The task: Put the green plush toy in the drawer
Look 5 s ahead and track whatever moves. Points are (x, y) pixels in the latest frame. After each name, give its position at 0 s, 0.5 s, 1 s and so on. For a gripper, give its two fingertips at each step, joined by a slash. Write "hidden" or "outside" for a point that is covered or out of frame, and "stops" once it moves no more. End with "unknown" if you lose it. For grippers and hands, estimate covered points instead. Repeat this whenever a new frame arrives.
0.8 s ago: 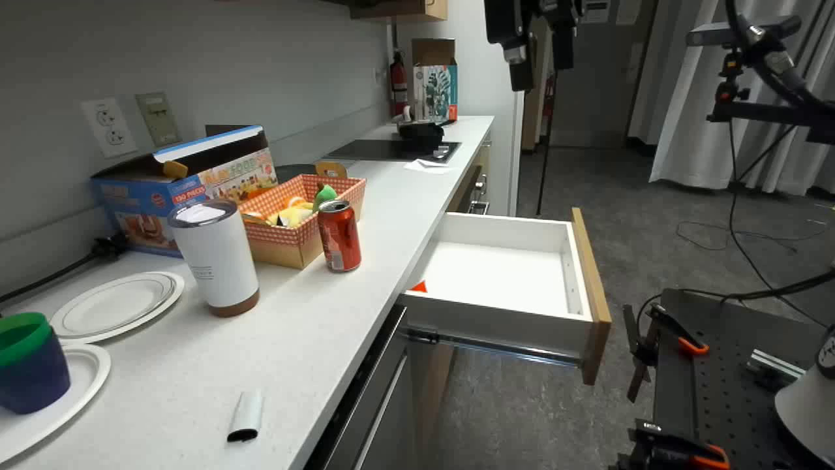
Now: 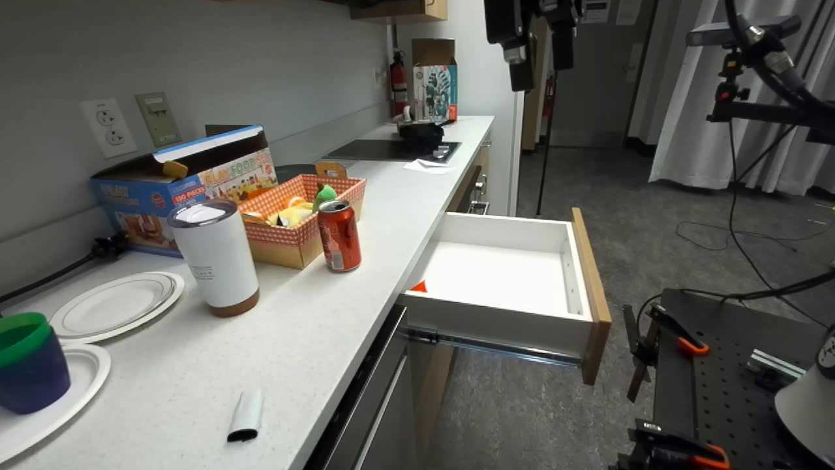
green plush pear: (325, 201) (325, 201) (325, 201) (325, 201) (325, 201) (325, 201) (325, 201) (325, 201) (324, 199) (319, 166) (333, 142)
gripper: (563, 67)/(525, 87) (539, 59)/(498, 76) (433, 60)/(386, 65) (392, 63)/(342, 65) (373, 88)/(326, 90) (350, 142)/(307, 149) (339, 170)/(300, 179) (346, 185)/(309, 197) (338, 195)/(319, 201) (324, 167)/(317, 169) (330, 110)/(323, 111)

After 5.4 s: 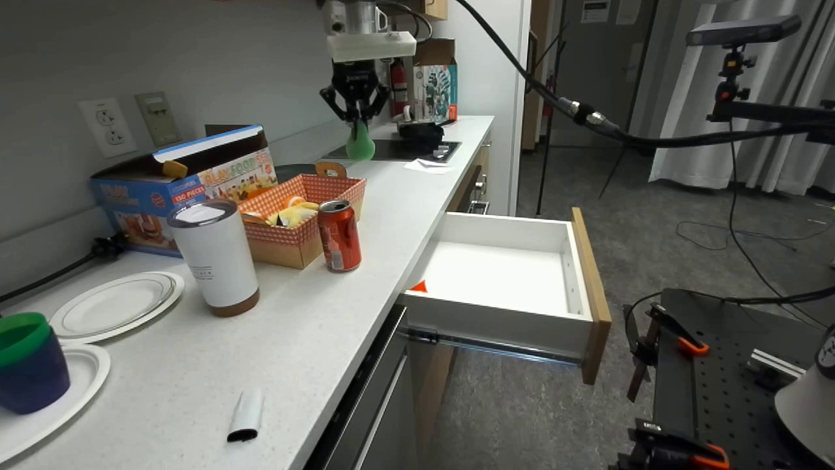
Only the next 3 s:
green plush pear: (360, 142) (409, 191) (463, 235) (505, 282) (535, 296) stops
gripper: (366, 136)/(359, 137) (414, 185)/(407, 186) (470, 222)/(463, 224) (516, 230)/(485, 235) (514, 188)/(472, 187) (511, 176)/(469, 170) (511, 178)/(469, 172)

